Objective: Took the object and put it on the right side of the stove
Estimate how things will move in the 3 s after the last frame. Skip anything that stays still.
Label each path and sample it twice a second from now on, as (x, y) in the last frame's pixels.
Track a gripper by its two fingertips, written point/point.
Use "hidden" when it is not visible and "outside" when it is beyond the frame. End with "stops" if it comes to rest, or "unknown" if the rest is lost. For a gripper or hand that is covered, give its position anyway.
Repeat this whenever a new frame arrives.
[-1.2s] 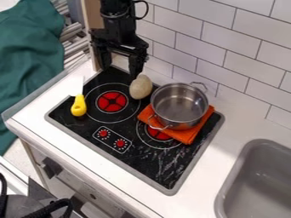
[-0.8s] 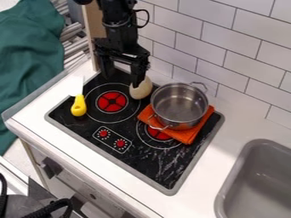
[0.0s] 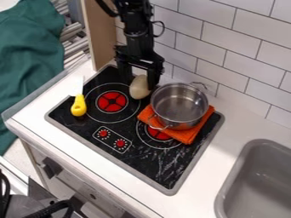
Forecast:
beige potato: (141, 87) (138, 86) (138, 81) (137, 70) (146, 110) (156, 139) (164, 150)
black robot gripper: (126, 82)/(152, 90) (127, 88)/(151, 95) (128, 81)/(152, 89) (127, 69)/(152, 80) (133, 108)/(163, 120) (143, 137)/(173, 150) (152, 146)/(181, 162)

